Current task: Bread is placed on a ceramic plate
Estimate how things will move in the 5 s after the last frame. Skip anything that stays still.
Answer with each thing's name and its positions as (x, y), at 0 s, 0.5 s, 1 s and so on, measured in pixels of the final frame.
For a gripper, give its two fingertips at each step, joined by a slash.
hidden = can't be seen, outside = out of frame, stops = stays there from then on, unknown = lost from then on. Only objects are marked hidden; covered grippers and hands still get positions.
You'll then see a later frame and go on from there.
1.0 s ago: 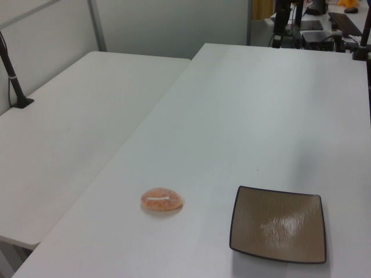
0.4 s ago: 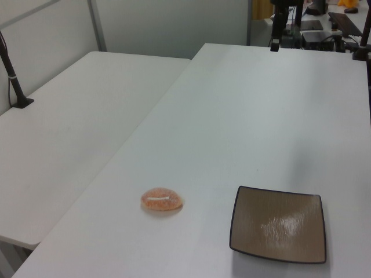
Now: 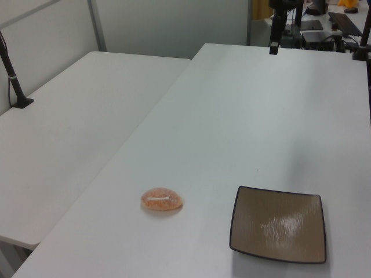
oval bread roll: (162, 199) (162, 199) (162, 199) (162, 199) (162, 199) (162, 199) (162, 199) (162, 199) (162, 199) (161, 195) (160, 169)
gripper: (277, 45)/(273, 54) (271, 53)/(269, 63) (243, 56)/(238, 67) (204, 88)/(194, 99) (180, 118)/(169, 130) (168, 151)/(158, 166) (168, 173)/(160, 191) (168, 183)/(161, 203) (169, 188)/(163, 209) (166, 195)/(163, 204) (164, 168)/(161, 177)

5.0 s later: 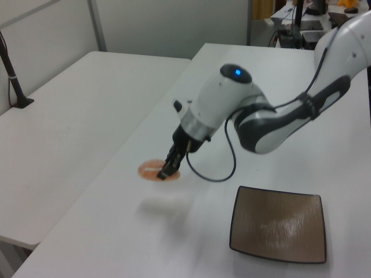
oval bread roll: (159, 170) (188, 123) (232, 102) (276, 139) (296, 182) (288, 205) (281, 222) (278, 228) stops
gripper: (164, 169)/(160, 178) (189, 120)/(185, 128) (237, 98)/(234, 105) (281, 130)/(281, 137) (299, 177)/(301, 186) (291, 205)/(293, 215) (287, 210)/(288, 224) (286, 202)/(288, 224) (286, 137)/(284, 154) (289, 71)/(278, 82) (291, 44)/(277, 51)

